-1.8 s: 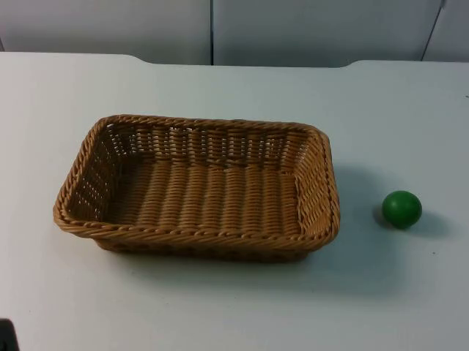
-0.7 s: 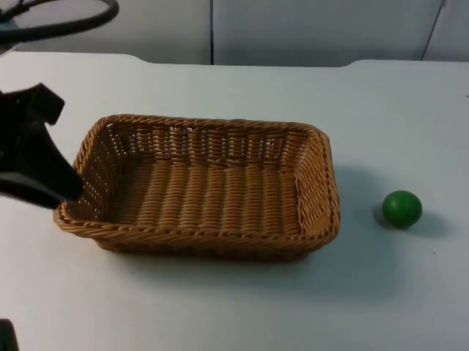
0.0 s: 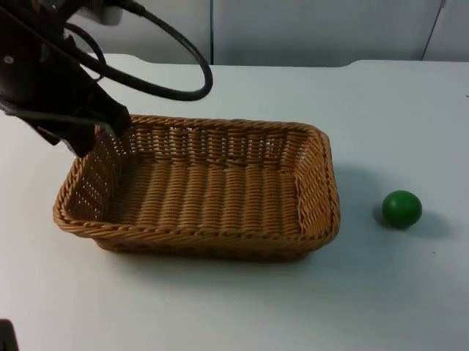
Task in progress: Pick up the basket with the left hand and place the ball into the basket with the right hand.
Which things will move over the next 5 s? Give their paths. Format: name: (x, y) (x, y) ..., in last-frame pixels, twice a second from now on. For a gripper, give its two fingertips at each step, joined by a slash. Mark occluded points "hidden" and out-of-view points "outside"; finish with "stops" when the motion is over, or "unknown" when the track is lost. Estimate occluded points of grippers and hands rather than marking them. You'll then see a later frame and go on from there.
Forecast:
brown wicker basket: (197, 187) (197, 187) (202, 187) (206, 186) (209, 179) (201, 144) (187, 100) (201, 80) (200, 82) (199, 93) (198, 97)
left gripper: (84, 154)/(56, 143) (130, 143)/(71, 127) (124, 160)/(78, 149) (117, 177)/(85, 170) (110, 179)/(89, 176) (96, 127)/(77, 125) (69, 99)/(48, 103) (78, 102)/(53, 109) (78, 102)/(53, 108) (79, 103)/(54, 109) (80, 105)/(54, 110)

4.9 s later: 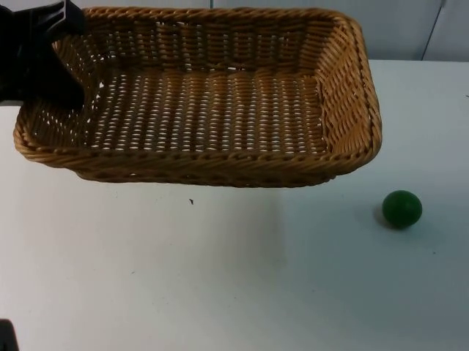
green ball: (402, 209) (402, 209) (402, 209) (402, 209) (402, 209) (402, 209) (402, 209) (403, 209) (408, 178) (413, 51) hidden
right gripper: outside outside outside outside outside outside outside (397, 204)/(459, 202) (388, 190)/(431, 185) (394, 64)/(431, 59) outside

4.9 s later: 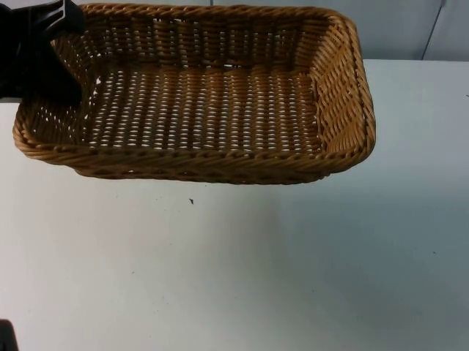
brown wicker basket: (195, 94) (195, 94) (195, 94) (195, 94) (195, 95) (192, 177) (197, 202) stops
green ball: hidden (185, 75) (184, 85) (177, 99) (180, 138) (174, 213) (182, 235) stops
left gripper: (77, 102)/(52, 108) (77, 102)/(52, 108) (77, 102)/(52, 108) (77, 102)/(52, 108) (78, 102)/(53, 108) (89, 178)/(67, 183) (129, 172)/(72, 195) outside outside outside outside
right gripper: outside (163, 78)/(176, 96) (162, 86)/(176, 105) (152, 50)/(185, 44) outside outside outside outside outside outside outside

